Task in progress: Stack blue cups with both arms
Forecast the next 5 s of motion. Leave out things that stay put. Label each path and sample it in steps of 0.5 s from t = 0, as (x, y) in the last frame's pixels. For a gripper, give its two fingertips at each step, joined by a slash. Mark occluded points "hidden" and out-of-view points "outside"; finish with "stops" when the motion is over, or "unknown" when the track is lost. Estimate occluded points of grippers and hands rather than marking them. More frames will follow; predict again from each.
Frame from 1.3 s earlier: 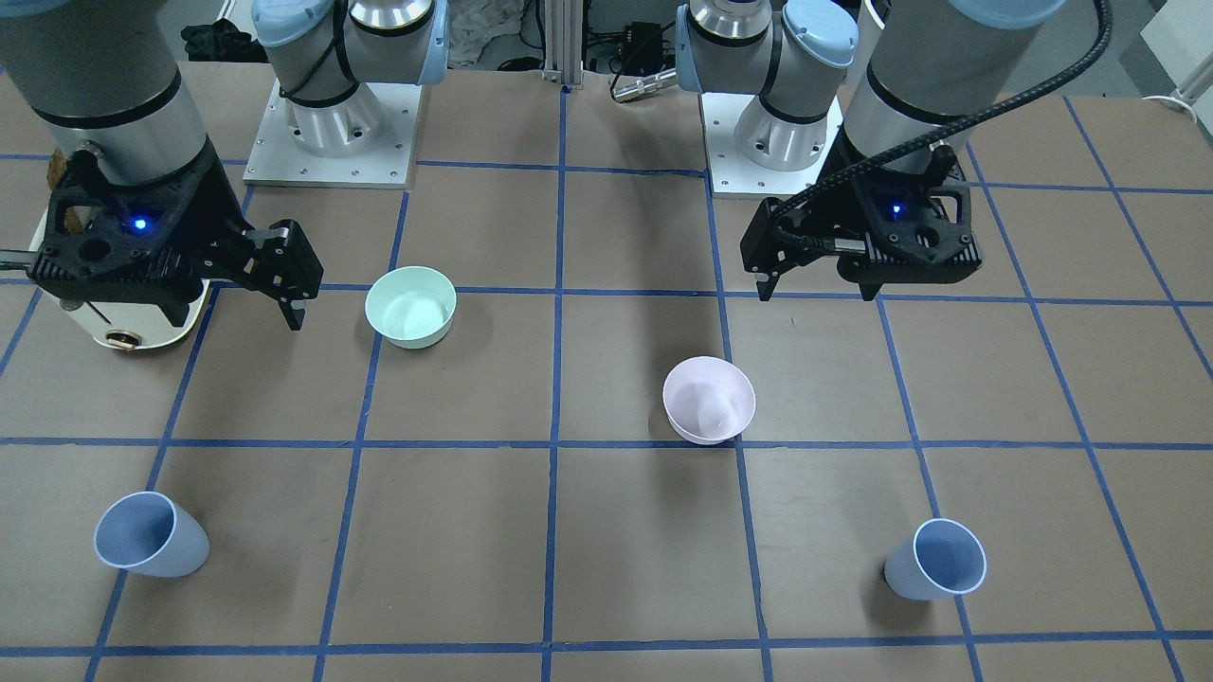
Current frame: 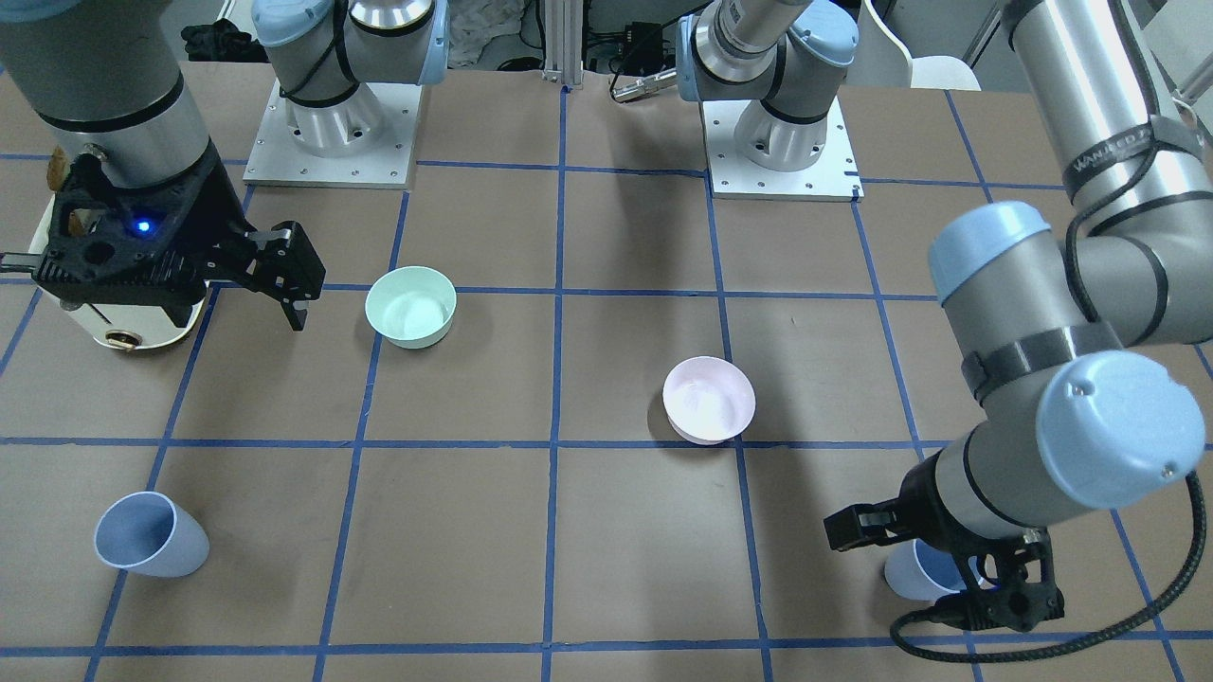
blue cup: (934, 561) (934, 561) (881, 554) (788, 541) (696, 529) (593, 412) (549, 356) stops
blue cup: (152, 534) (152, 534) (152, 534) (152, 534) (152, 534) (152, 534) (152, 534) (173, 518) (224, 481) (285, 441) (405, 383)
robot's left gripper: (920, 535)/(840, 547) (930, 541)/(862, 553) (903, 548)/(891, 550) (853, 548)/(849, 548) (615, 479)/(611, 479) (515, 363)/(512, 363) (534, 344)/(512, 346) (568, 334)/(497, 341) (628, 304)/(543, 309) (774, 316)/(682, 317) (797, 283)/(709, 283)
robot's right gripper: (297, 324)/(191, 320) (285, 338)/(180, 333) (165, 405)/(66, 393) (125, 494)/(27, 485) (110, 548)/(17, 540) (109, 537)/(23, 532) (126, 532)/(64, 531) (106, 537)/(95, 537) (105, 514)/(101, 514) (257, 430)/(253, 430) (449, 330)/(445, 330)

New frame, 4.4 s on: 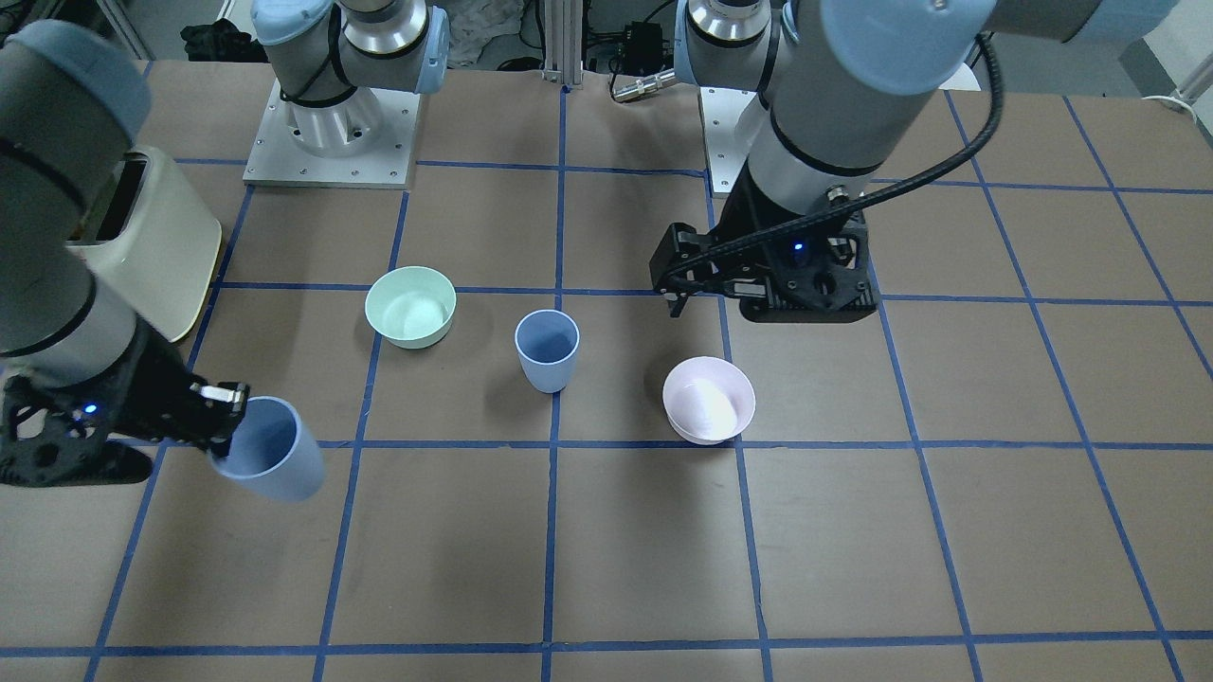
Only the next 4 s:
blue cup: (267, 449) (387, 391) (508, 333) (544, 315) (546, 314) (544, 314) (543, 322) stops
robot's left gripper: (760, 318)/(669, 319) (796, 288)/(707, 288) (813, 274)/(725, 274) stops
robot's right gripper: (227, 444)/(222, 444) (430, 338)/(426, 338) (500, 310)/(497, 310) (510, 301)/(507, 301) (510, 303)/(507, 303) (509, 303)/(506, 303) (512, 303)/(502, 302) (515, 321)/(445, 318) (366, 346)/(273, 339)

